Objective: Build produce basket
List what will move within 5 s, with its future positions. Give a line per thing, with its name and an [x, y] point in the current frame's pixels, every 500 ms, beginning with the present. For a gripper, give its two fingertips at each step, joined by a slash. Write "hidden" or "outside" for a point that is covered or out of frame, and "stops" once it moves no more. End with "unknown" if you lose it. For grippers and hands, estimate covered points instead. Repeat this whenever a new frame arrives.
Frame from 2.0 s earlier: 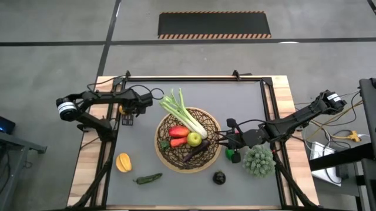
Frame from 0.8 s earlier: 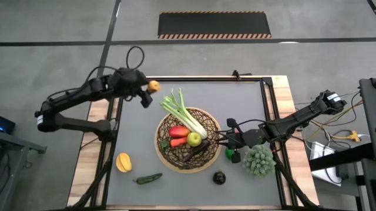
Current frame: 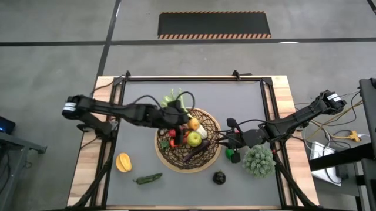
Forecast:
round orange fruit: [193, 124] [205, 128] [207, 131] [208, 133] [208, 133] stops
robot's left gripper: [191, 119]/[192, 128] [203, 124]/[205, 133] [208, 129]/[210, 136] [206, 129]/[209, 135] [206, 127]/[210, 134] [206, 127]/[210, 133] [205, 125]/[210, 134] [204, 127]/[206, 139] [194, 128]/[194, 141] [187, 116]/[189, 128] [184, 113]/[186, 125]
robot's right gripper: [215, 142]/[215, 142] [216, 145]/[216, 145] [218, 147]/[218, 147] [218, 147]/[218, 147] [218, 147]/[218, 147] [218, 147]/[218, 147] [218, 147]/[218, 147] [218, 147]/[218, 147] [224, 141]/[224, 141] [237, 135]/[237, 135] [243, 138]/[243, 138]

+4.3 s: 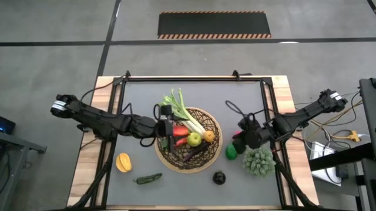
red bell pepper: [239, 138] [239, 138] [239, 138] [239, 138] [239, 138] [238, 138] [238, 138] [239, 136] [236, 120] [222, 113] [212, 126]
robot's left gripper: [189, 120]/[190, 133] [187, 113]/[189, 125] [175, 109]/[178, 121] [163, 105]/[167, 117] [161, 104]/[165, 117] [161, 104]/[165, 116] [161, 104]/[165, 116] [161, 104]/[165, 116] [161, 104]/[165, 116] [165, 105]/[169, 118] [172, 115]/[174, 129]
robot's right gripper: [233, 137]/[233, 137] [238, 136]/[238, 136] [243, 134]/[244, 134] [239, 135]/[249, 133] [235, 137]/[247, 135] [235, 138]/[246, 137] [233, 139]/[243, 138] [233, 137]/[241, 137] [235, 119]/[242, 116] [222, 115]/[227, 107] [217, 133]/[219, 122]

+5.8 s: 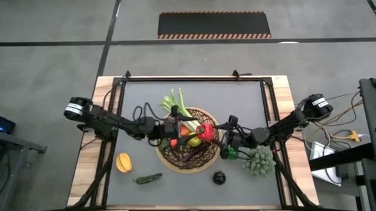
red bell pepper: [205, 132] [205, 132] [205, 132] [204, 131] [197, 130] [190, 130] [186, 134] [185, 141] [184, 148] [181, 151] [177, 150]
robot's left gripper: [198, 120]/[199, 133] [204, 122]/[205, 131] [204, 127]/[204, 127] [204, 127]/[204, 127] [204, 127]/[204, 127] [200, 127]/[200, 127] [182, 121]/[182, 121] [185, 140]/[185, 140] [190, 149]/[190, 149] [190, 148]/[189, 150] [190, 145]/[189, 151]

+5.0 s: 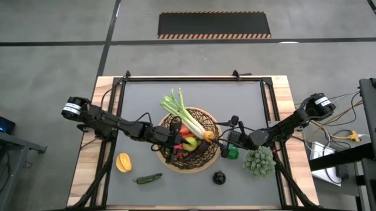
dark green lime: [231, 152] [231, 152] [231, 152] [231, 152] [231, 152] [231, 152] hidden hidden hidden hidden [231, 116]
robot's left gripper: [190, 145]/[189, 151] [189, 139]/[188, 145] [183, 130]/[182, 137] [182, 126]/[181, 133] [182, 124]/[182, 131] stops
robot's right gripper: [208, 138]/[213, 124] [207, 138]/[211, 125] [217, 141]/[221, 128] [228, 148]/[232, 136] [232, 152]/[237, 141] [231, 155]/[236, 143] [230, 156]/[235, 145] [231, 155]/[235, 146] [233, 154]/[236, 147] [235, 134]/[239, 127] [233, 115]/[240, 108]

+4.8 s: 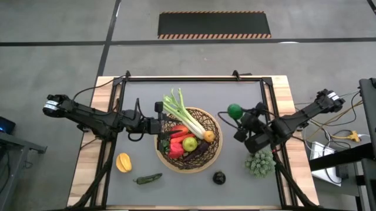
dark green lime: [235, 111] [226, 123] [217, 134] [211, 135] [208, 133] [208, 134] [206, 137] [199, 137] [193, 135] hidden hidden
robot's left gripper: [182, 122]/[182, 129] [182, 121]/[182, 129] [183, 122]/[183, 129] [189, 125]/[189, 134] [198, 127]/[197, 143] [207, 128]/[206, 144] [206, 130]/[206, 142] [200, 131]/[199, 141] [191, 130]/[190, 140] [178, 125]/[177, 134] [176, 123]/[176, 132]
robot's right gripper: [234, 118]/[240, 111] [227, 120]/[233, 112] [215, 146]/[216, 135] [213, 140]/[214, 129] [209, 139]/[211, 129] [209, 140]/[211, 130] [209, 141]/[211, 129] [211, 141]/[213, 125] [217, 138]/[219, 122] stops

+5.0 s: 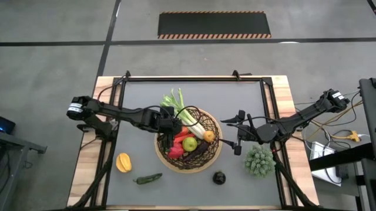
robot's left gripper: [176, 123]/[176, 132] [174, 123]/[175, 132] [174, 122]/[175, 133] [174, 120]/[175, 132] [178, 117]/[180, 130] [179, 136]/[181, 151] [163, 169]/[165, 182] [147, 192]/[151, 204] [140, 183]/[144, 194] [147, 177]/[149, 186] [148, 180]/[148, 182]

